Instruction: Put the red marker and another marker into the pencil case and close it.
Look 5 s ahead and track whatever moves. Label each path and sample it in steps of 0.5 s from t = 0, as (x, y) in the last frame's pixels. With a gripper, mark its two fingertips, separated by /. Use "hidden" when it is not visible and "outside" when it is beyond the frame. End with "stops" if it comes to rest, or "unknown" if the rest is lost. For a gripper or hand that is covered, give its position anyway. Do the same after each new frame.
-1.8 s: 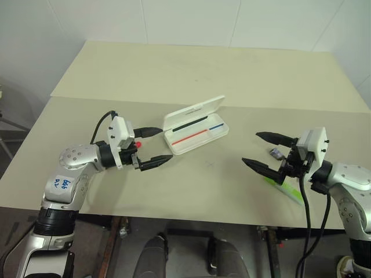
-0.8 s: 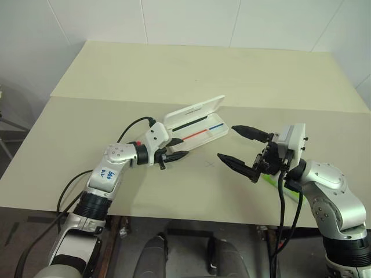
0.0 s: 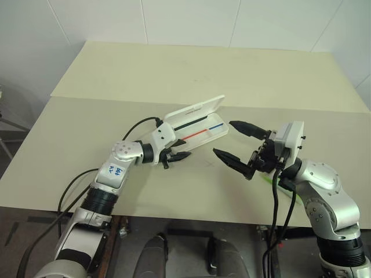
white pencil case: (197, 127) (195, 124) (197, 127) (203, 142) (210, 150) (214, 154) (212, 155) (209, 155) (205, 154) (202, 155) (201, 155)
black marker with red cap: hidden hidden hidden (122, 155) hidden hidden hidden (123, 155) (119, 156) (116, 158) (115, 158)
green highlighter: (286, 188) (284, 188) (283, 188) (285, 188) (287, 189) (289, 190) (288, 189) (285, 188) (282, 185) (279, 185) (279, 184)
small purple-grey eraser: hidden hidden hidden (277, 154) (279, 155) (281, 156) (279, 156) (277, 154) (272, 152) (270, 152) (269, 151)
left gripper: (187, 142)/(191, 153) (185, 145)/(189, 155) (183, 151)/(186, 157) (183, 163)/(184, 168) (186, 170)/(187, 174) (191, 171)/(191, 177) (197, 168)/(195, 184) (189, 164)/(188, 184) (143, 149)/(152, 177) (98, 156)/(114, 177) (105, 156)/(119, 172)
right gripper: (229, 122)/(213, 149) (229, 118)/(212, 145) (229, 117)/(212, 145) (242, 134)/(229, 161) (248, 144)/(237, 173) (243, 143)/(233, 172) (240, 142)/(229, 171) (239, 144)/(228, 171) (238, 138)/(228, 169) (232, 136)/(223, 167) (230, 136)/(222, 168)

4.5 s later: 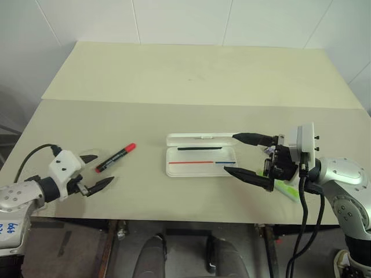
black marker with red cap: (116, 158) (115, 158) (114, 158) (122, 160) (148, 160) (173, 159) (188, 156) (193, 151) stops
left gripper: (98, 156)/(114, 177) (105, 156)/(119, 172) (111, 155)/(124, 167) (121, 159)/(127, 165) (145, 158)/(149, 165) (170, 156)/(172, 164) (185, 153)/(186, 161) (190, 149)/(191, 157) (192, 144)/(195, 163) (191, 148)/(194, 175) (183, 148)/(185, 178)
right gripper: (232, 136)/(223, 167) (230, 136)/(222, 168) (229, 136)/(220, 169) (230, 136)/(221, 167) (231, 136)/(221, 167) (232, 138)/(221, 169) (234, 141)/(222, 172) (234, 141)/(222, 172) (235, 144)/(223, 175) (238, 151)/(227, 180) (263, 160)/(251, 183)

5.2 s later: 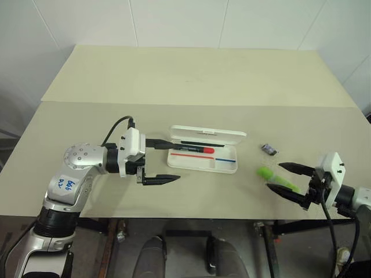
green highlighter: (279, 182) (279, 182) (278, 180) (253, 171) (215, 167) (197, 165) (190, 163) (183, 161) stops
left gripper: (179, 146)/(181, 177) (179, 144)/(180, 176) (178, 141)/(179, 174) (161, 147)/(161, 177) (154, 149)/(155, 178) (153, 149)/(154, 179) (152, 149)/(153, 179) (151, 149)/(152, 179) (151, 148)/(152, 178) (151, 148)/(153, 178) (161, 146)/(164, 177)
right gripper: (278, 164)/(266, 184) (286, 174)/(274, 192) (285, 177)/(277, 187) (258, 168)/(253, 178) (220, 162)/(218, 175) (201, 160)/(200, 172) (194, 158)/(192, 170) (187, 156)/(185, 167) (185, 153)/(184, 169) (183, 150)/(183, 171) (211, 144)/(204, 164)

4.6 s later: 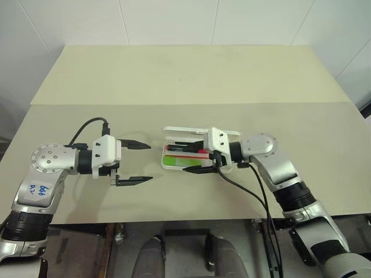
small purple-grey eraser: hidden hidden hidden (265, 148) (266, 148) (266, 148) (250, 155) (231, 161) (221, 159) (223, 162) (224, 165)
left gripper: (151, 148)/(153, 178) (164, 146)/(166, 176) (176, 144)/(179, 175) (183, 142)/(188, 174) (181, 142)/(186, 173) (180, 141)/(184, 173) (177, 144)/(181, 175) (175, 146)/(178, 177) (173, 146)/(177, 177) (173, 146)/(176, 177) (169, 146)/(172, 177)
right gripper: (184, 147)/(182, 170) (218, 143)/(210, 163) (252, 139)/(238, 155) (268, 139)/(251, 154) (269, 140)/(252, 153) (263, 145)/(259, 148) (248, 151)/(244, 157) (231, 157)/(227, 165) (220, 155)/(216, 162) (221, 156)/(218, 168) (229, 159)/(228, 184)

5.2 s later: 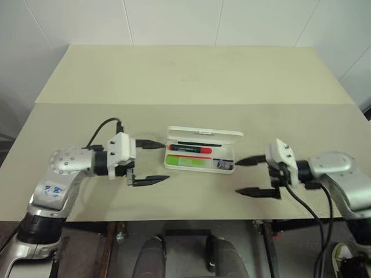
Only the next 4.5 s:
left gripper: (166, 147)/(170, 177) (149, 147)/(153, 167) (147, 151)/(147, 153) (146, 120)/(147, 122) (166, 128)/(167, 130) (180, 141)/(180, 143) (185, 148)/(185, 151) (191, 153)/(191, 155) (182, 145)/(183, 152) (158, 137)/(166, 160)
right gripper: (235, 164)/(235, 191) (258, 144)/(250, 171) (250, 145)/(243, 175) (248, 144)/(241, 174) (246, 144)/(238, 172) (245, 141)/(235, 168) (244, 137)/(232, 165) (240, 136)/(228, 164) (239, 138)/(227, 166) (243, 135)/(231, 161)

